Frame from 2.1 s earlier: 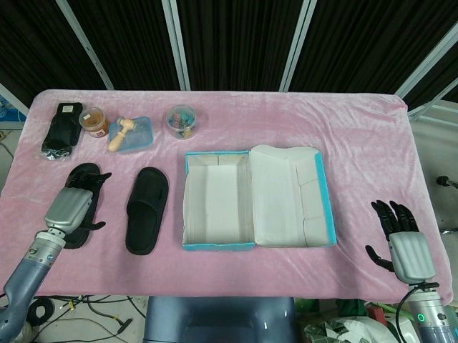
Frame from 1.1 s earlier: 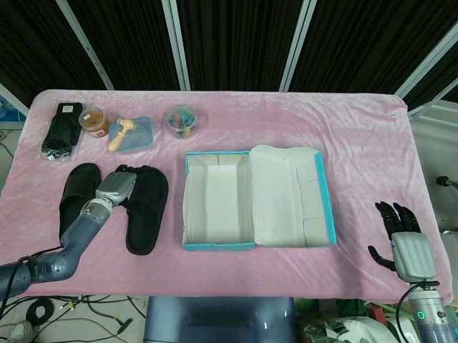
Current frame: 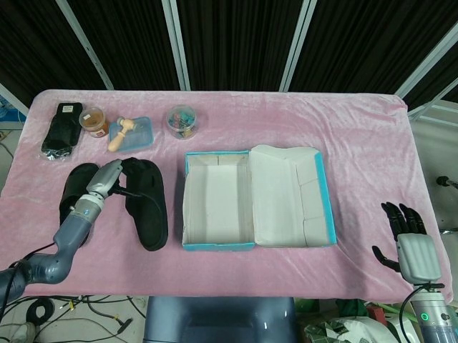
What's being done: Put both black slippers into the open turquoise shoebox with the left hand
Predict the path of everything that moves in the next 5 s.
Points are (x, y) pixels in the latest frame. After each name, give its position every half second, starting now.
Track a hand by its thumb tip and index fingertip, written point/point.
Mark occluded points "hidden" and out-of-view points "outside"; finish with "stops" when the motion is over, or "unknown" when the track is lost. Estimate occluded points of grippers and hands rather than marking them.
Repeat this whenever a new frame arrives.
black slipper: (147, 204) (157, 179) (210, 167) (244, 182) (240, 182) (240, 190) (244, 200) (248, 208) stops
open turquoise shoebox: (258, 199) (258, 199) (258, 199) (258, 199) (258, 199) (259, 200) (263, 203) (268, 211) stops
left hand: (142, 195)/(146, 166) (145, 178)/(147, 143) (200, 171)/(199, 133) (235, 184)/(237, 148) (231, 183)/(234, 149) (232, 192)/(238, 158) (237, 200)/(246, 168) (236, 207)/(249, 171) (227, 205)/(241, 158) (192, 205)/(204, 156) (107, 215)/(109, 166)
right hand: (374, 247)/(381, 204) (374, 247)/(382, 204) (380, 247)/(391, 204) (389, 249)/(404, 206) (389, 249)/(404, 205) (389, 248)/(404, 205) (389, 250)/(404, 206) (389, 251)/(403, 208) (385, 250)/(399, 206) (382, 244)/(394, 200) (374, 241)/(385, 197)

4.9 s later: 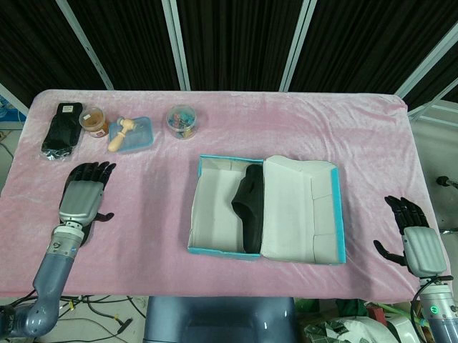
black slipper: (79, 205) (79, 205) (79, 205) (83, 207) (98, 203) (126, 189) (189, 181) (225, 185) (228, 192) (228, 199) (220, 202)
left hand: (114, 214)/(116, 164) (79, 218)/(83, 174) (78, 210)/(82, 168) (80, 206)/(86, 167) (92, 200)/(101, 162) (116, 191)/(126, 150) (179, 185)/(191, 140) (214, 187)/(226, 146) (216, 191)/(228, 153) (217, 198)/(231, 160) (208, 200)/(222, 161)
right hand: (374, 241)/(385, 197) (375, 241)/(386, 198) (377, 242)/(389, 199) (378, 242)/(390, 200) (378, 243)/(391, 200) (378, 243)/(391, 200) (384, 245)/(399, 202) (393, 246)/(410, 203) stops

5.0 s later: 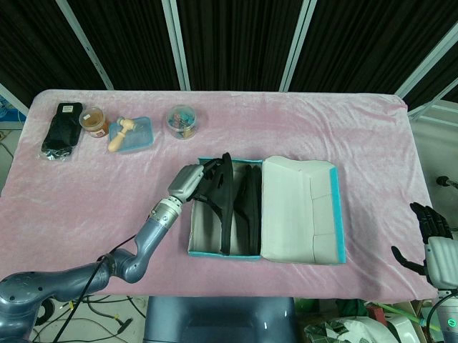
black slipper: (248, 209) (248, 207) (248, 207) (248, 207) (248, 207) (248, 207) (247, 209) (246, 209) (246, 209) (251, 208) (258, 209)
left hand: (208, 200)/(222, 161) (205, 201)/(218, 159) (207, 204)/(219, 158) (201, 209)/(214, 163) (189, 204)/(200, 156) (198, 217)/(218, 177) (209, 230)/(226, 190) (213, 234)/(228, 195) (209, 233)/(225, 200) (206, 238)/(221, 203) (201, 241)/(216, 200)

